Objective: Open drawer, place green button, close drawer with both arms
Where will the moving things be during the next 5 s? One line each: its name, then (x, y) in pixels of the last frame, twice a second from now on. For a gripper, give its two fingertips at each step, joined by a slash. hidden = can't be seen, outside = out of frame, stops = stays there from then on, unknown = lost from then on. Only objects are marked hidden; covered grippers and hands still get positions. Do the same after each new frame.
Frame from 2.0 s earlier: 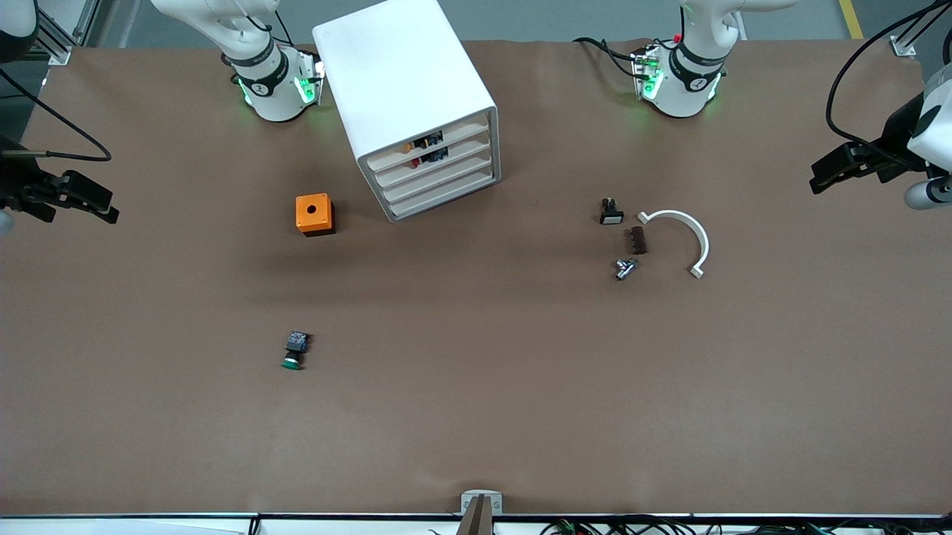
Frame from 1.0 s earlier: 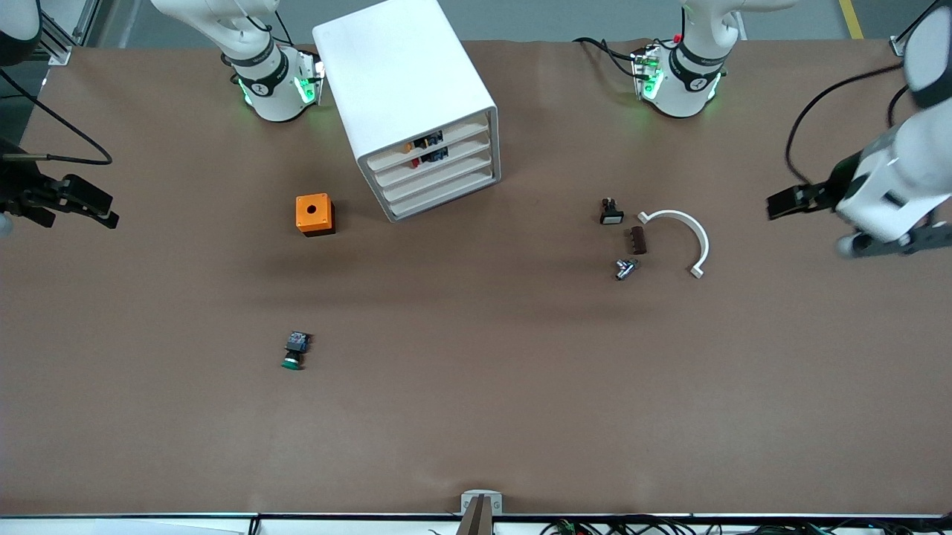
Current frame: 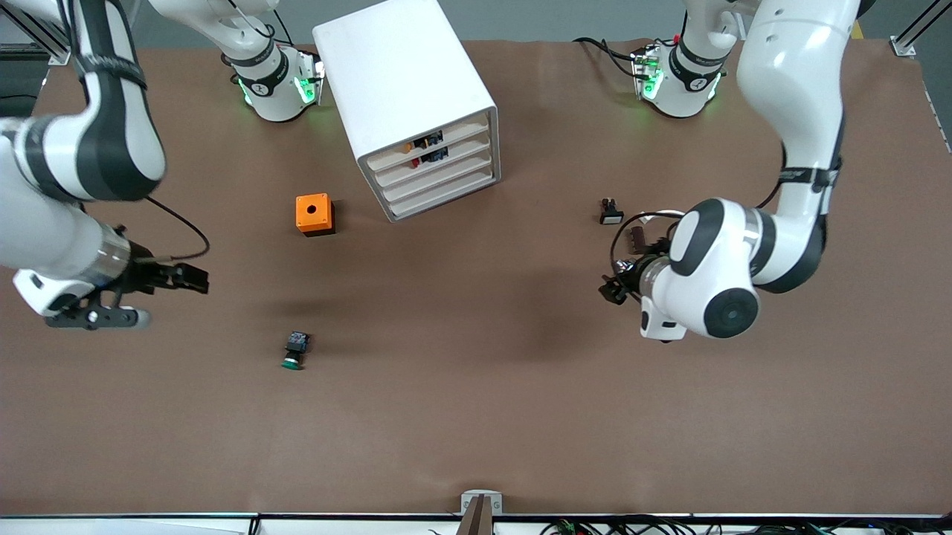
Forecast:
green push button: (296, 351) (296, 351) (296, 351) (296, 351) (296, 351) (297, 352) (295, 349) (296, 333) (338, 302) (403, 267) (448, 237)
white drawer: (422, 156) (422, 156) (422, 156) (422, 156) (422, 156) (422, 156) (424, 160) (440, 188) (451, 207) stops
robot's left gripper: (606, 278)/(639, 249) (562, 275)/(580, 237) (540, 261)/(548, 223) (493, 220)/(491, 191) (456, 188)/(451, 170) (446, 181)/(442, 167) (443, 181)/(442, 178) (465, 229)/(463, 225) (477, 250)/(475, 238) (510, 280)/(508, 244) (581, 295)/(589, 254)
robot's right gripper: (155, 289)/(205, 289) (212, 319)/(255, 326) (254, 339)/(292, 346) (269, 342)/(304, 350) (283, 343)/(306, 348) (291, 345)/(306, 349) (290, 340)/(306, 344) (286, 324)/(303, 329) (336, 290)/(351, 300) (408, 251)/(419, 266) (454, 220)/(462, 235)

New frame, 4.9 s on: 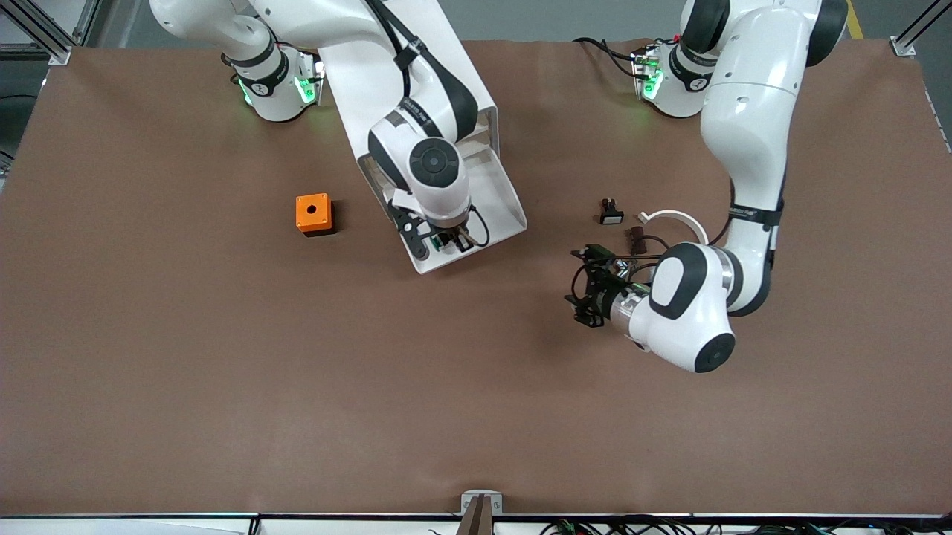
green push button: (448, 236) (451, 238) (451, 238) (451, 238) (451, 238) (444, 227) hidden hidden (422, 177) stops
white drawer: (451, 207) (451, 207) (451, 207) (451, 207) (451, 207) (442, 195) (427, 166) (422, 156) stops
robot's left gripper: (568, 294)/(574, 254) (595, 281)/(619, 243) (597, 278)/(631, 247) (549, 289)/(589, 273) (490, 279)/(528, 271) (460, 254)/(496, 244) (429, 212)/(464, 199) (422, 198)/(456, 184) (488, 278)/(522, 254) (589, 291)/(628, 263) (686, 267)/(737, 249)
robot's right gripper: (450, 225)/(458, 239) (452, 222)/(460, 239) (428, 237)/(442, 275) (331, 268)/(354, 306) (216, 269)/(253, 296) (112, 252)/(161, 262) (92, 231)/(147, 235) (62, 232)/(121, 235) (56, 231)/(116, 233) (64, 225)/(123, 229) (72, 221)/(131, 224)

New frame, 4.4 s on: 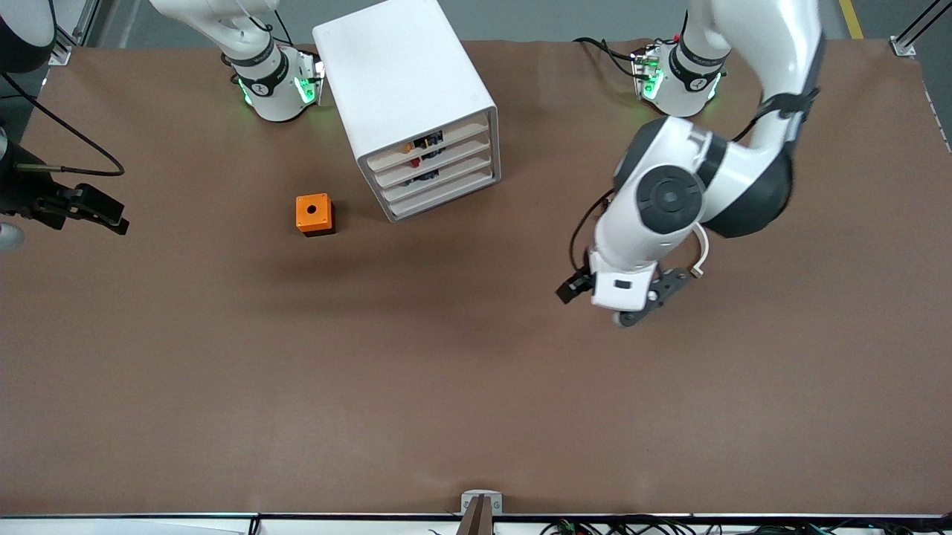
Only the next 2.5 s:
robot's left gripper: (569, 293)/(607, 265) (670, 273)/(718, 253) (728, 232)/(786, 217) (795, 195)/(858, 185) (810, 167)/(873, 158) (809, 170)/(872, 161)

